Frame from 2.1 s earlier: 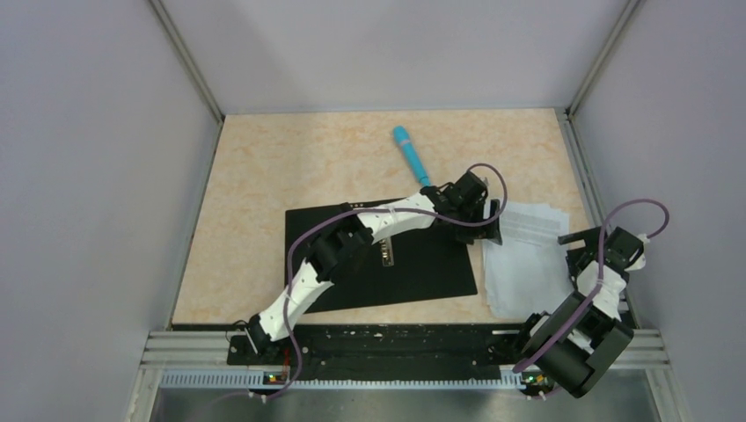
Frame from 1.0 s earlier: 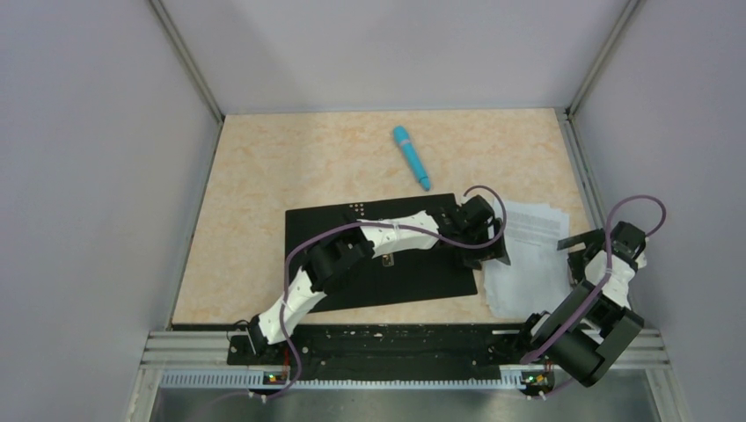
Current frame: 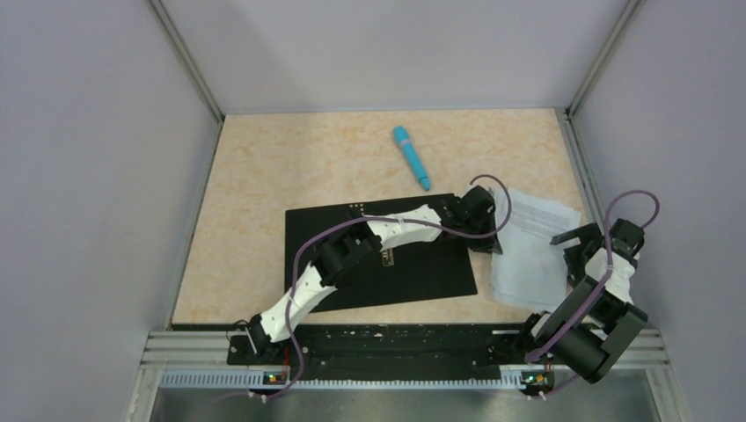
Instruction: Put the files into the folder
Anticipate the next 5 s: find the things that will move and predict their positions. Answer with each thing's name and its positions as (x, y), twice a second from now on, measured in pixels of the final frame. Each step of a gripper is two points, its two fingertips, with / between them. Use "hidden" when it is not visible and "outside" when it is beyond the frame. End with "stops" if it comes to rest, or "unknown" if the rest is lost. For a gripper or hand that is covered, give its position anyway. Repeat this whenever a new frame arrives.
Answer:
stack of white printed papers: (533, 251) (519, 233) (472, 187) (447, 155) (444, 124) (448, 110) (458, 118) (461, 119) (459, 123) (452, 165) (448, 176)
robot's left gripper: (498, 253)/(502, 252) (489, 241)/(489, 241) (453, 194)/(453, 194) (428, 175)/(428, 175) (410, 153)/(410, 153) (391, 147)/(391, 147) (382, 149)/(382, 149) (381, 143)/(381, 143) (398, 155)/(399, 156) (406, 174)/(415, 179) (406, 174)/(415, 179)
robot's right gripper: (552, 244)/(565, 276) (537, 233)/(554, 262) (519, 165)/(536, 183) (481, 152)/(490, 154) (455, 144)/(456, 136) (464, 147)/(464, 120) (465, 148)/(469, 115) (467, 146)/(473, 112) (474, 127)/(474, 126) (464, 166)/(464, 166) (456, 177)/(456, 177)

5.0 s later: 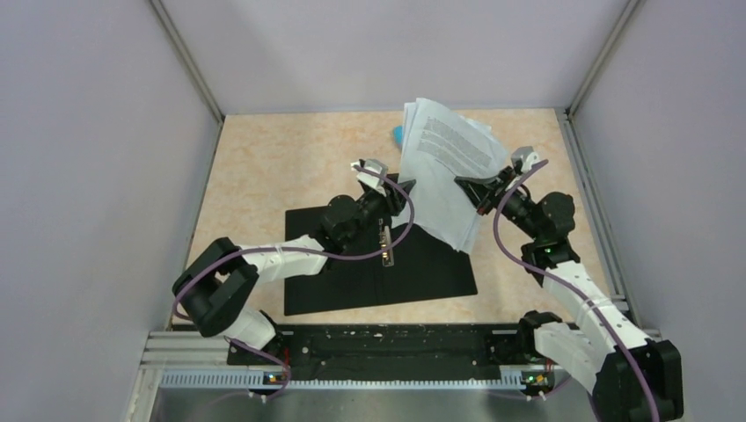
stack of white printed papers: (449, 174) (440, 173) (433, 167) (427, 161) (427, 161) (433, 166) (444, 179) (443, 185) stops
robot's left gripper: (405, 174)/(415, 179) (404, 179)/(414, 185) (372, 156)/(391, 171) (375, 145)/(389, 170) (391, 150)/(397, 170) (409, 161)/(409, 162) (424, 170)/(425, 170) (420, 171)/(424, 176) (419, 171)/(429, 182) stops
robot's right gripper: (456, 176)/(456, 176) (446, 185)/(446, 185) (444, 158)/(444, 157) (444, 163)/(444, 162) (448, 161)/(448, 161) (449, 169)/(449, 169) (455, 178)/(456, 177) (453, 182)/(462, 178) (450, 189)/(470, 182) (442, 180)/(462, 171) (450, 182)/(471, 174)

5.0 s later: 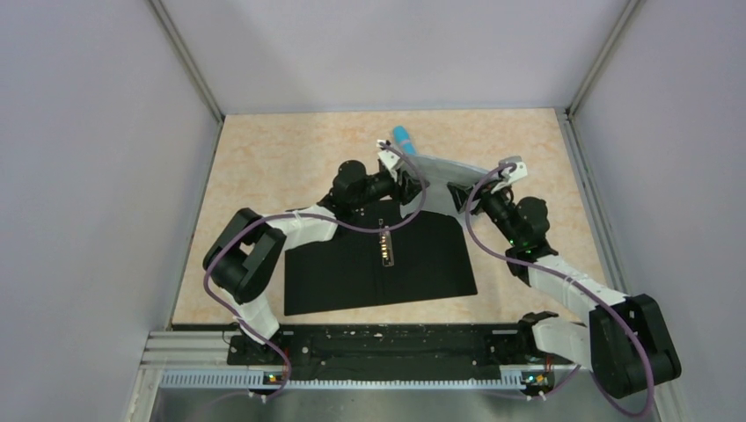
robot's left gripper: (420, 171)/(429, 183) (426, 173)/(430, 179) (428, 176)/(428, 176) (428, 176)/(431, 180) (425, 170)/(431, 177) (421, 164)/(429, 173) (425, 163)/(436, 176) (428, 160)/(445, 179) (430, 159)/(446, 176) (434, 158)/(452, 177) (435, 156)/(453, 175)
robot's right gripper: (450, 182)/(470, 174) (447, 182)/(464, 175) (449, 172)/(460, 167) (450, 182)/(463, 176) (451, 181)/(467, 174) (451, 180)/(467, 173) (454, 176)/(470, 169) (452, 176)/(468, 169) (451, 182)/(465, 174) (451, 182)/(464, 175) (456, 181)/(456, 181)

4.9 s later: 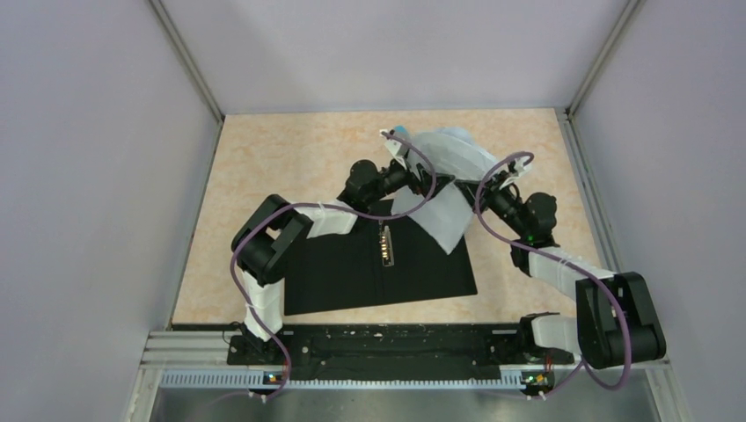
stack of white printed papers: (444, 184) (438, 180) (434, 179) (432, 188) (425, 178) (417, 161) (416, 159) (422, 178) (431, 215) (433, 235) (431, 239)
robot's left gripper: (437, 156)/(454, 175) (366, 119)/(392, 138) (369, 150)/(385, 181) (381, 162)/(387, 197) (391, 175)/(391, 175) (389, 158)/(389, 158) (385, 153)/(385, 153) (400, 169)/(400, 169) (414, 231)/(414, 231) (400, 232)/(415, 227) (382, 221)/(402, 216)
robot's right gripper: (456, 180)/(456, 180) (442, 163)/(442, 163) (448, 182)/(448, 181) (449, 185)/(449, 185) (439, 174)/(439, 170) (424, 169)/(426, 161) (437, 164)/(438, 159) (439, 176)/(439, 176) (442, 226)/(442, 226) (443, 229)/(443, 229) (444, 233)/(445, 233)

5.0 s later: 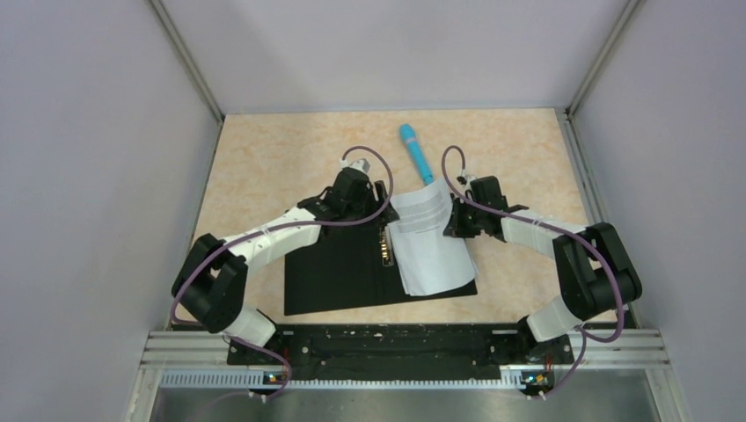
blue toy microphone: (416, 155) (428, 153) (438, 150) (449, 149) (457, 149) (466, 149) (475, 149) (487, 150) (500, 152) (514, 155) (530, 158)
robot's left gripper: (378, 222)/(397, 217) (366, 243)/(372, 241) (370, 239)/(376, 237) (372, 241)/(376, 240) (376, 241)/(377, 241) (376, 241)/(378, 240) (376, 241)/(378, 240) (376, 239)/(378, 238) stops
robot's right gripper: (444, 233)/(444, 233) (444, 234)/(444, 234) (443, 235)/(443, 234) (438, 234)/(438, 234) (437, 236)/(437, 236) (435, 240)/(445, 239) (439, 241)/(457, 239) (448, 219)/(469, 220) (444, 203)/(464, 206) (438, 198)/(458, 200) (438, 198)/(458, 200)

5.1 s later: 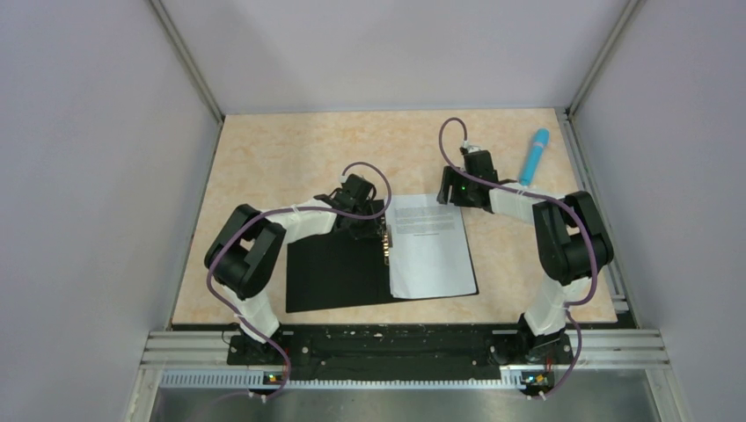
stack of white printed papers: (430, 246) (430, 246) (430, 246) (430, 246) (430, 246) (430, 246) (432, 246) (432, 245) (431, 238) (431, 227) (431, 225)
blue toy microphone: (534, 159) (552, 167) (575, 181) (599, 198) stops
robot's left gripper: (379, 235)/(381, 235) (359, 232)/(363, 231) (330, 264)/(334, 262) (328, 266)/(331, 264) (329, 265)/(330, 264) (329, 265)/(330, 264) (330, 265)/(331, 263) (331, 264)/(332, 262) (335, 260)/(336, 258) (339, 254)/(341, 253) (340, 253)/(341, 252)
robot's right gripper: (439, 198)/(458, 200) (437, 195)/(456, 195) (395, 227)/(404, 225) (391, 239)/(398, 237) (387, 238)/(393, 236) (389, 239)/(391, 239) (391, 246)/(393, 245) (392, 248)/(394, 247) (393, 240)/(395, 240) (393, 232)/(395, 231) (392, 235)/(397, 233)

